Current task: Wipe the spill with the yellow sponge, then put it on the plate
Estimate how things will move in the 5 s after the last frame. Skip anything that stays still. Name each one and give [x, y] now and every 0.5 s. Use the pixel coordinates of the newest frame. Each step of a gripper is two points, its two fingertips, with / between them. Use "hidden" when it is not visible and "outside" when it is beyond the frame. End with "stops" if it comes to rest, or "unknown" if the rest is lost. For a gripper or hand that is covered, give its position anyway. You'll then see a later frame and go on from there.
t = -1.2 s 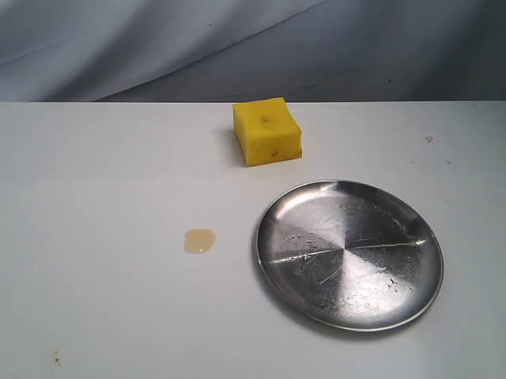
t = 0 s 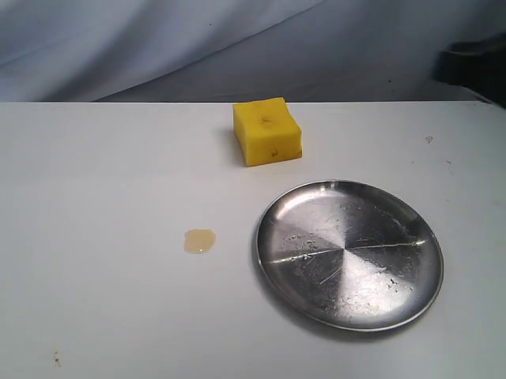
yellow sponge: [267, 131] [270, 135] [273, 138] [238, 168] [172, 229] [192, 216] [205, 207] [210, 204] [197, 217] [177, 233] [223, 192]
robot's right gripper: [444, 51]/[444, 51] [271, 99]/[310, 101] [284, 140]/[288, 139] [261, 121]/[265, 119] [188, 221]/[192, 219] [246, 194]/[250, 192] [170, 243]/[173, 240] [249, 190]/[252, 188] [200, 221]/[202, 218] [209, 210]/[211, 207] [230, 189]/[233, 186]

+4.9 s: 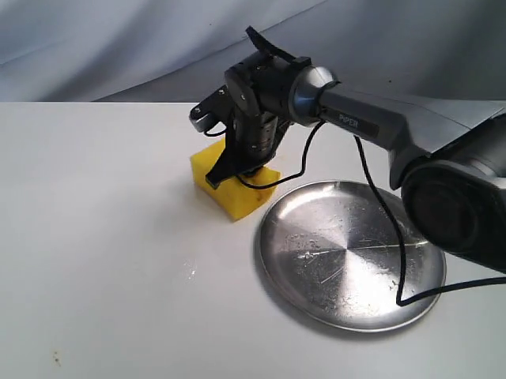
yellow sponge: [235, 178] [176, 249] [164, 210] [235, 223] [307, 236] [350, 244] stops
robot's right gripper: [245, 175]/[248, 172] [190, 245]/[193, 242] [188, 204]/[192, 201] [361, 163]/[366, 161] [346, 227]/[377, 219] [397, 127]/[424, 123] [478, 164]/[478, 164] outside outside stops

